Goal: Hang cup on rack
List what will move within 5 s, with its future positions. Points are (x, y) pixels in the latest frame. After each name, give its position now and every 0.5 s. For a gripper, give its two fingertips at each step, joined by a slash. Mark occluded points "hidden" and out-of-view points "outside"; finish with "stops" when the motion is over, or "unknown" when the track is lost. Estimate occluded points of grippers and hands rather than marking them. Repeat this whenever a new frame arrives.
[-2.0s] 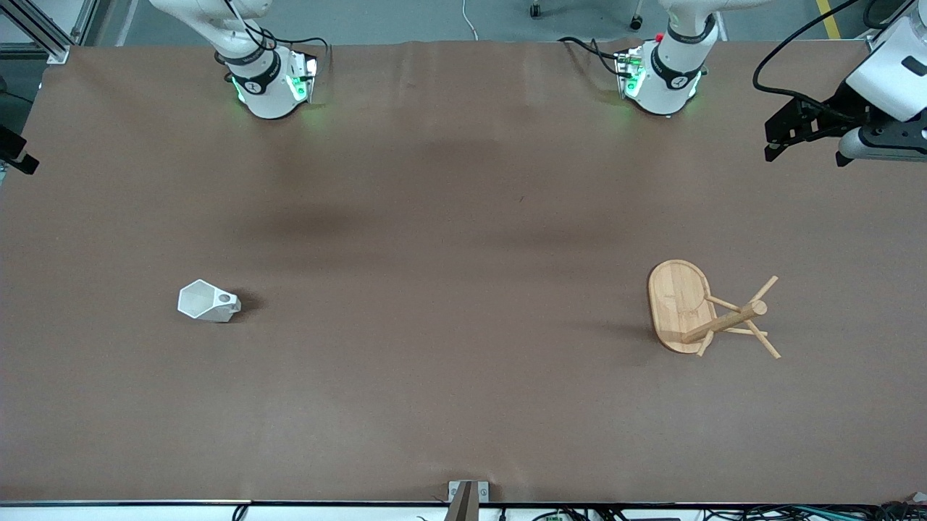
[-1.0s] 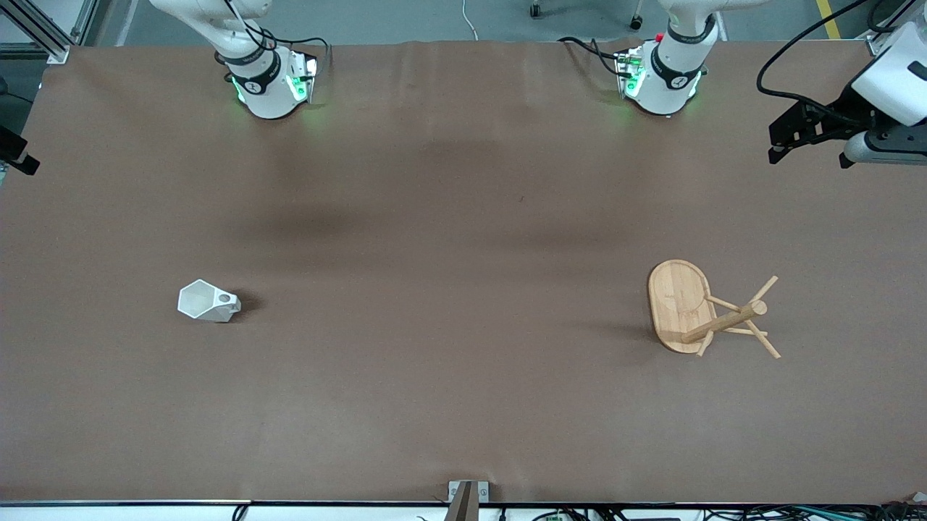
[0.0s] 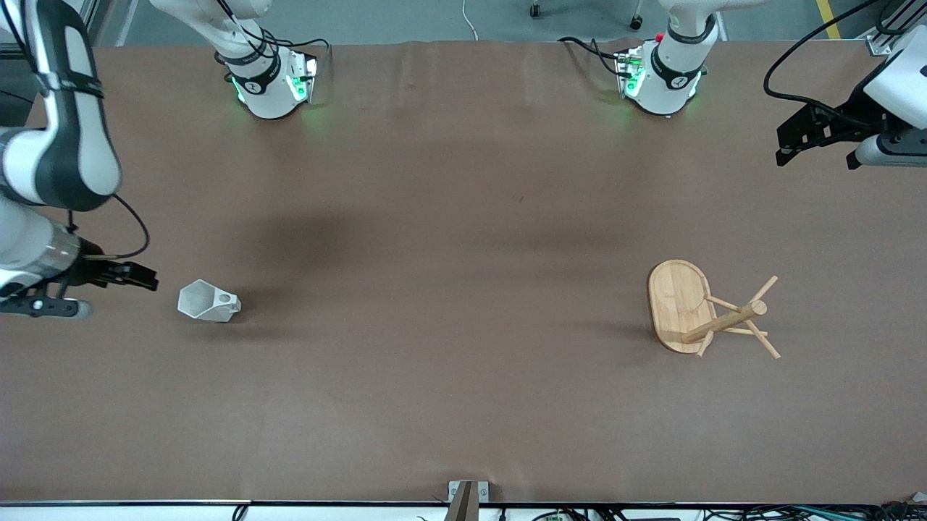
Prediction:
white faceted cup: (207, 301) (207, 301) (207, 301) (208, 301) (214, 298) (246, 290) (332, 268) (418, 246) (466, 222) (481, 214) (481, 214)
robot's left gripper: (781, 161)/(846, 164) (781, 161)/(845, 164) (781, 161)/(846, 164) (781, 161)/(846, 164) (781, 161)/(845, 164) (780, 161)/(845, 164) (777, 160)/(841, 164) (730, 162)/(792, 171) (603, 145)/(656, 170) (542, 120)/(581, 162) (519, 142)/(545, 192)
robot's right gripper: (107, 282)/(152, 285) (160, 295)/(199, 293) (170, 300)/(197, 298) (182, 301)/(193, 300) (187, 301)/(189, 301) (206, 290)/(208, 290) (313, 270)/(314, 269) (404, 244)/(405, 244) (454, 222)/(454, 221) (467, 214)/(467, 214) (468, 214)/(468, 214)

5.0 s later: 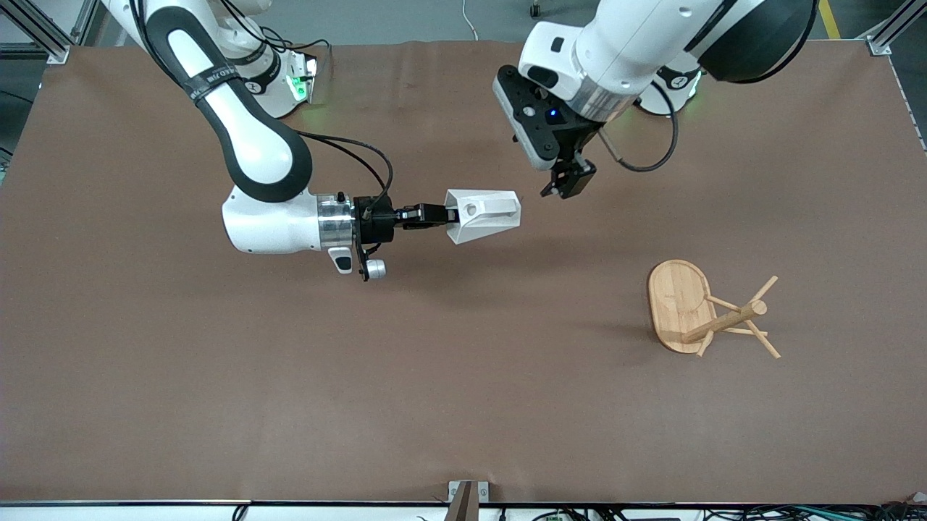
white faceted cup: (481, 214) (485, 209) (489, 205) (491, 203) (491, 203) (491, 203) (491, 205) (492, 211) (515, 236) (551, 264) (580, 278)
robot's left gripper: (521, 140)/(547, 190) (504, 165)/(525, 214) (502, 171)/(519, 221) (499, 176)/(514, 225) (496, 175)/(510, 222) (497, 181)/(508, 220) (496, 180)/(507, 219) (500, 184)/(512, 223) (527, 211)/(551, 243) (545, 231)/(580, 253) (576, 249)/(612, 267)
robot's right gripper: (468, 214)/(468, 214) (473, 211)/(474, 211) (476, 206)/(477, 206) (478, 205)/(479, 205) (479, 206)/(480, 206) (479, 205)/(479, 205) (473, 209)/(479, 204) (398, 258)/(414, 247) (262, 291)/(295, 285) (130, 293)/(181, 290) (27, 239)/(87, 250)

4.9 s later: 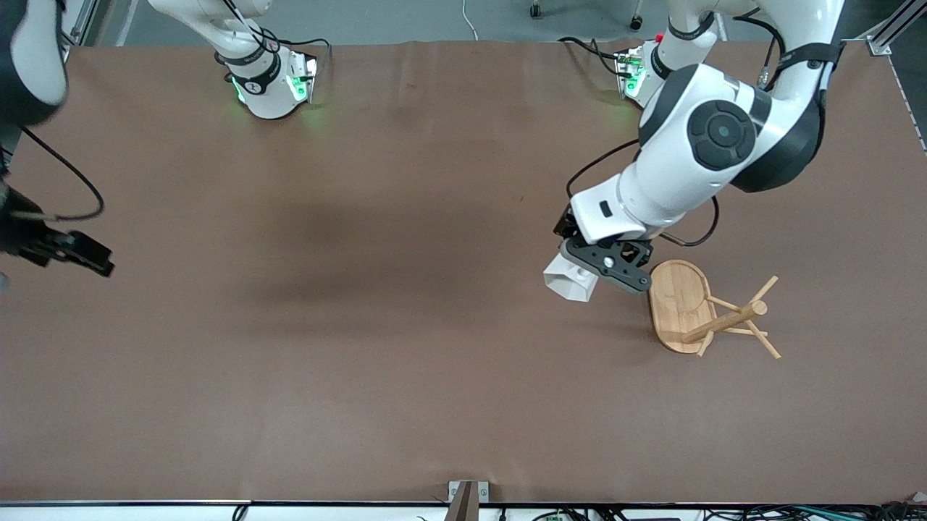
white faceted cup: (572, 276) (605, 282) (635, 284) (663, 285) (674, 287) (678, 291) (680, 295) (682, 300) (687, 306) stops
robot's left gripper: (566, 245)/(602, 264) (598, 253)/(634, 269) (628, 258)/(662, 274) (655, 259)/(690, 274) (666, 260)/(701, 275) (669, 264)/(704, 278) (671, 269)/(706, 283) (671, 276)/(706, 290) (673, 279)/(708, 293) (682, 283)/(718, 296) (683, 284)/(718, 296)
robot's right gripper: (50, 261)/(108, 271) (4, 181)/(65, 194) outside/(55, 185) outside/(56, 184) outside/(55, 184) outside/(56, 185) outside/(48, 188) stops

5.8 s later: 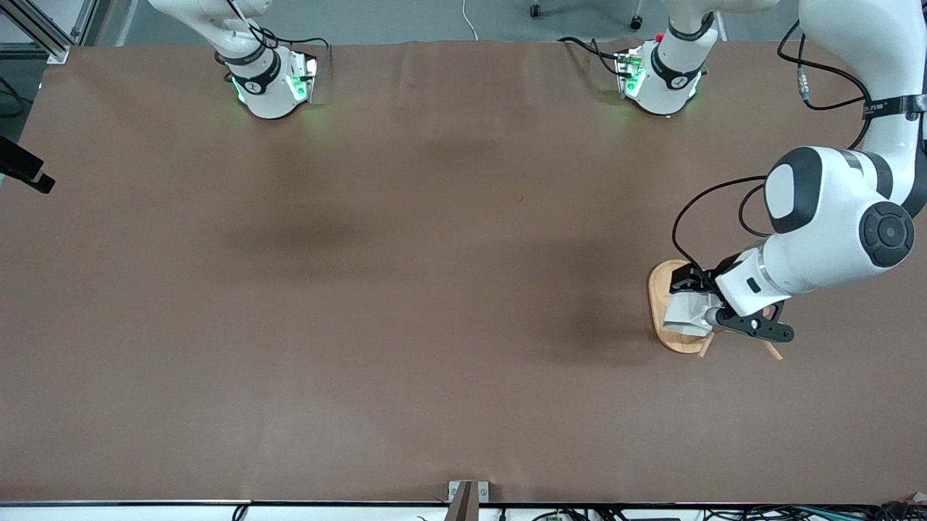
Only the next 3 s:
white faceted cup: (690, 313) (695, 314) (706, 322) (708, 321) stops
robot's left gripper: (674, 289)/(708, 298) (679, 290)/(713, 298) (682, 291)/(726, 299) (689, 283)/(734, 292) (734, 240)/(788, 250) (769, 191)/(830, 202) (771, 155)/(834, 163)

